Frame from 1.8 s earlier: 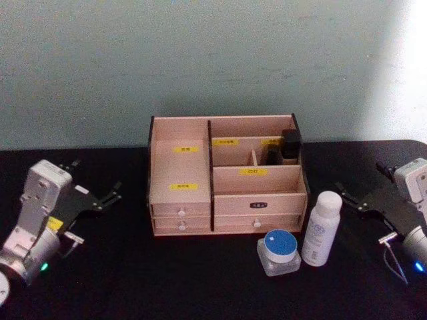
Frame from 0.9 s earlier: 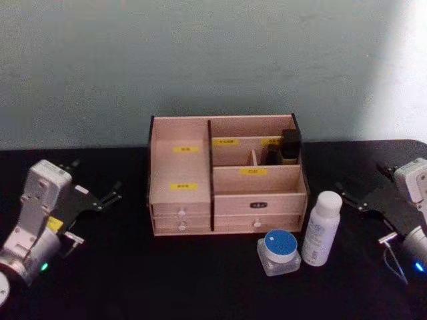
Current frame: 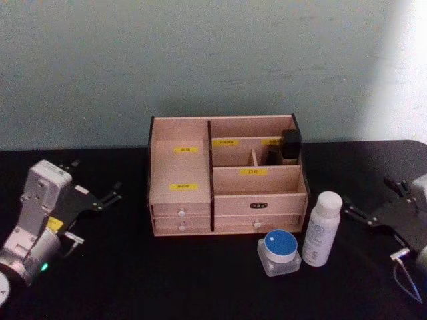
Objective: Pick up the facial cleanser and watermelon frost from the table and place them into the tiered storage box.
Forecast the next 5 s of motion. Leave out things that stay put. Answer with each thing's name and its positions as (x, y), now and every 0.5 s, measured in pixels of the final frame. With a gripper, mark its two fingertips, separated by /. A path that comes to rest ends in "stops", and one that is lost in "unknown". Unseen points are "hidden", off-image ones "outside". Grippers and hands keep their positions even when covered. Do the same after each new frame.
white cleanser bottle: (322, 229) (322, 229) (322, 229) (322, 229) (322, 229) (322, 229) (322, 229) (324, 228) (329, 206) (306, 166) (281, 137)
robot's right gripper: (347, 197)/(386, 176) (352, 228)/(391, 204) (330, 243)/(365, 219) (317, 236)/(352, 215) (309, 228)/(344, 208) (308, 228)/(342, 207) (312, 224)/(337, 209) (316, 223)/(336, 210) (324, 207)/(345, 194) (301, 159)/(321, 144) (272, 122)/(292, 109)

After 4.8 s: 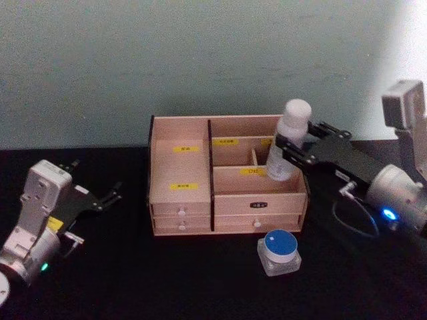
white cleanser bottle: (288, 140) (270, 133) (252, 126) (245, 129) (242, 134) (241, 139) (241, 143) (241, 146) stops
robot's right gripper: (281, 135)/(302, 121) (259, 112)/(279, 101) (242, 118)/(261, 107) (236, 118)/(254, 107) (232, 127)/(250, 117) (233, 135)/(250, 125) (233, 139)/(251, 129) (231, 139)/(254, 126) (228, 142)/(258, 124) (243, 137)/(274, 117) (267, 195)/(296, 170)

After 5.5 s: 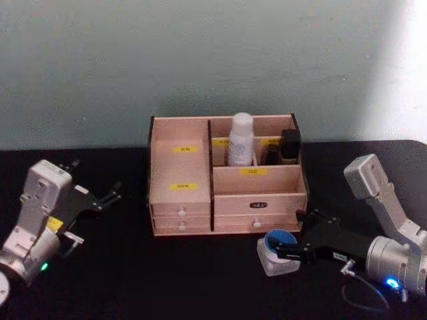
clear jar with blue lid: (279, 253) (279, 253) (279, 253) (279, 253) (279, 253) (278, 254) (277, 248) (268, 211) (244, 169) (214, 144) (194, 142)
robot's right gripper: (272, 238)/(299, 212) (271, 250)/(297, 224) (269, 255)/(295, 228) (266, 256)/(292, 229) (266, 256)/(292, 229) (270, 251)/(288, 232) (270, 246)/(288, 227) (262, 209)/(281, 189) (238, 167)/(257, 146) (207, 142)/(226, 123) (184, 137)/(203, 119)

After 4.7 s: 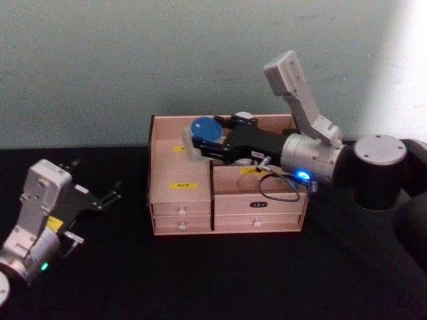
clear jar with blue lid: (204, 140) (188, 143) (185, 156) (186, 162) stops
robot's right gripper: (196, 137)/(215, 119) (180, 140)/(199, 123) (176, 152)/(194, 135) (177, 159)/(194, 142) (177, 159)/(195, 143) (175, 164)/(199, 141) (176, 148)/(202, 125) (218, 98)/(250, 79) (291, 96)/(328, 85) (321, 122)/(361, 117) (319, 145)/(357, 140)

